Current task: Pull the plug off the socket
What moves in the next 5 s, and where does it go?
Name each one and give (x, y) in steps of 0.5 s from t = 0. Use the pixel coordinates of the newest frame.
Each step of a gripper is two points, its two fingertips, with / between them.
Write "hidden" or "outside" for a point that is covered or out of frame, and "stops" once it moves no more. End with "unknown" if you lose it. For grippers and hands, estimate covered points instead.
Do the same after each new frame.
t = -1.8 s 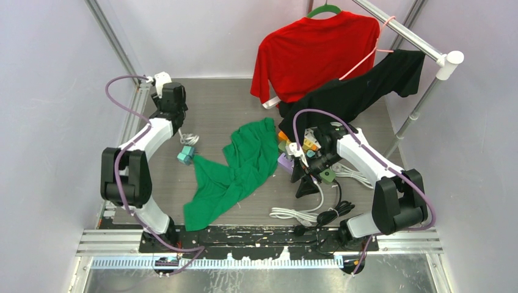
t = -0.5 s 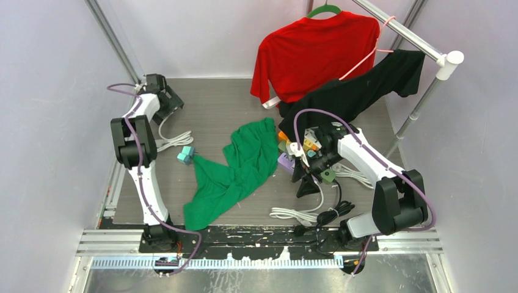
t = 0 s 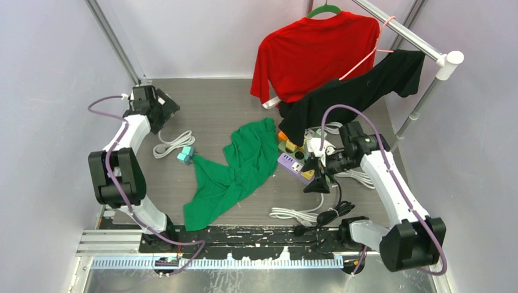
purple power strip: (296, 168) (296, 168) (296, 168) (296, 168) (294, 171) (287, 185) (281, 193) stops
yellow cube plug: (308, 172) (308, 172) hidden hidden (303, 174) hidden (292, 190) stops
robot's left gripper: (164, 125)/(179, 109) (187, 118)/(200, 107) (240, 160)/(249, 171) (260, 183)/(268, 202) (251, 182)/(261, 203) (255, 188)/(261, 212) (264, 188)/(271, 209) (267, 190)/(272, 204) stops
robot's right gripper: (303, 190)/(301, 171) (308, 183)/(314, 165) (309, 183)/(316, 168) (304, 177)/(311, 164) (304, 176)/(307, 170) (303, 191)/(301, 184) (295, 195)/(293, 188) stops

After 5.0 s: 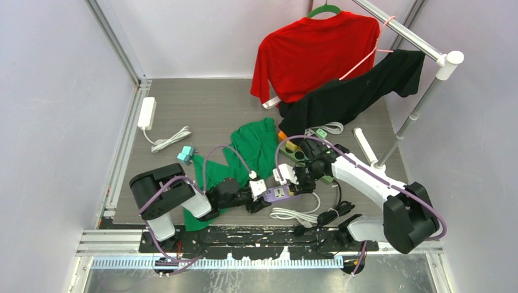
robot's left gripper: (267, 191)/(271, 202) (268, 192)/(272, 204) (270, 191)/(274, 202) (270, 191)/(274, 202) (272, 192)/(276, 203) (272, 191)/(275, 202) (273, 192)/(277, 203) (274, 191)/(277, 202) (274, 190)/(278, 201) (266, 183)/(275, 201) (263, 181)/(274, 195)
robot's right gripper: (295, 194)/(293, 187) (293, 195)/(291, 188) (298, 197)/(295, 190) (297, 194)/(295, 187) (300, 197)/(297, 190) (298, 193)/(297, 186) (301, 196)/(298, 189) (298, 192)/(297, 185) (300, 200)/(298, 193) (292, 191)/(291, 185) (286, 187)/(287, 182)

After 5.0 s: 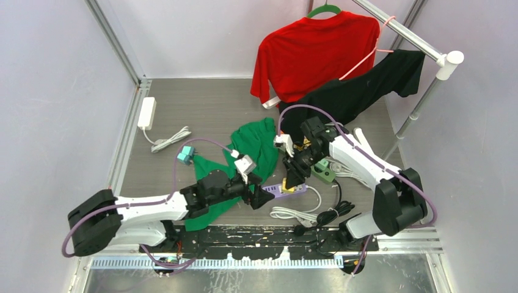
robot's left gripper: (263, 181)/(274, 195) (274, 182)/(291, 191) (270, 183)/(286, 190) (276, 183)/(291, 189) (277, 184)/(289, 188) (272, 186)/(283, 190) (250, 174)/(261, 177) (209, 157)/(220, 155) (187, 157)/(196, 151) (183, 151)/(191, 145) (178, 157)/(194, 145)

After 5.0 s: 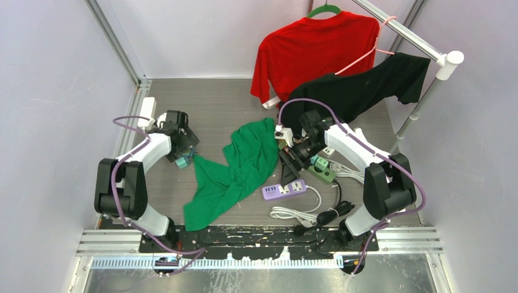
purple power strip: (284, 189) (284, 189) (284, 189) (284, 189) (284, 189) (284, 189) (284, 189) (285, 189) (278, 185) (267, 179) (252, 170)
robot's left gripper: (177, 157)/(194, 144) (181, 158)/(198, 145) (216, 161)/(229, 154) (250, 181)/(261, 194) (257, 183)/(271, 201) (261, 182)/(272, 201) (266, 185)/(273, 205) (269, 185)/(274, 198) (267, 185)/(271, 196) (249, 182)/(256, 192) (236, 175)/(244, 184)
robot's right gripper: (282, 185)/(290, 175) (282, 184)/(290, 174) (283, 185)/(290, 174) (286, 186)/(292, 173) (289, 186)/(295, 171) (290, 186)/(295, 172) (290, 187)/(296, 172) (290, 187)/(296, 172) (291, 186)/(297, 171) (295, 179)/(302, 163) (296, 177)/(303, 162)

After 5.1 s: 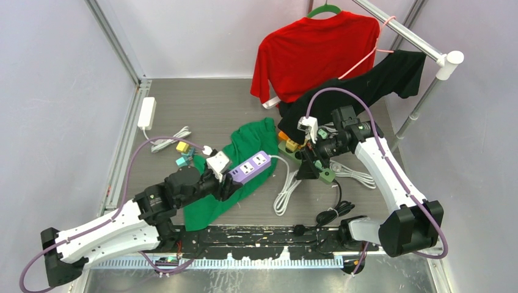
purple power strip: (248, 168) (244, 149) (228, 123) (224, 112) (215, 98) (199, 89) (188, 108) (186, 113) (184, 116) stops
robot's left gripper: (233, 172)/(241, 182) (228, 152)/(238, 161) (215, 121)/(226, 129) (209, 109)/(219, 113) (204, 93)/(216, 98) (187, 81)/(199, 84) (181, 105)/(192, 105) (180, 109)/(190, 109) (177, 115)/(191, 114) (172, 99)/(189, 96) (196, 110)/(213, 117)
robot's right gripper: (297, 177)/(304, 162) (297, 176)/(304, 162) (297, 176)/(304, 162) (297, 177)/(304, 161) (297, 177)/(305, 161) (298, 176)/(305, 160) (298, 176)/(305, 160) (297, 176)/(305, 160) (298, 176)/(305, 160) (299, 176)/(306, 160) (304, 184)/(310, 166)

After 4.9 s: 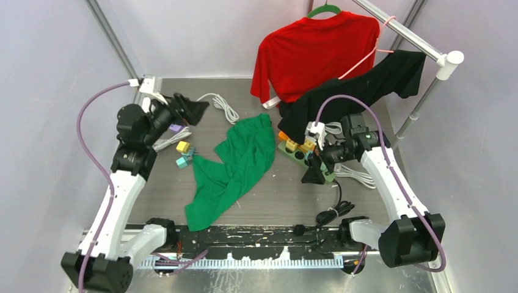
green power strip with plugs: (307, 162) (307, 162) (307, 162) (306, 162) (302, 167) (288, 183) (282, 198) stops
robot's left gripper: (189, 98)/(207, 101) (192, 140)/(212, 153) (187, 139)/(208, 152) (186, 139)/(208, 153) (187, 139)/(208, 153) (196, 143)/(215, 158) (219, 147)/(230, 163) (253, 183)/(260, 208) (260, 190)/(266, 211) (264, 196)/(267, 203) (262, 195)/(263, 200)
robot's right gripper: (302, 180)/(308, 163) (313, 172)/(325, 156) (313, 170)/(327, 157) (314, 171)/(326, 159) (315, 169)/(318, 163) (305, 185)/(303, 177) (303, 201)/(295, 184) (306, 202)/(300, 178) (305, 211)/(297, 187) (305, 205)/(298, 181) (303, 200)/(298, 182)

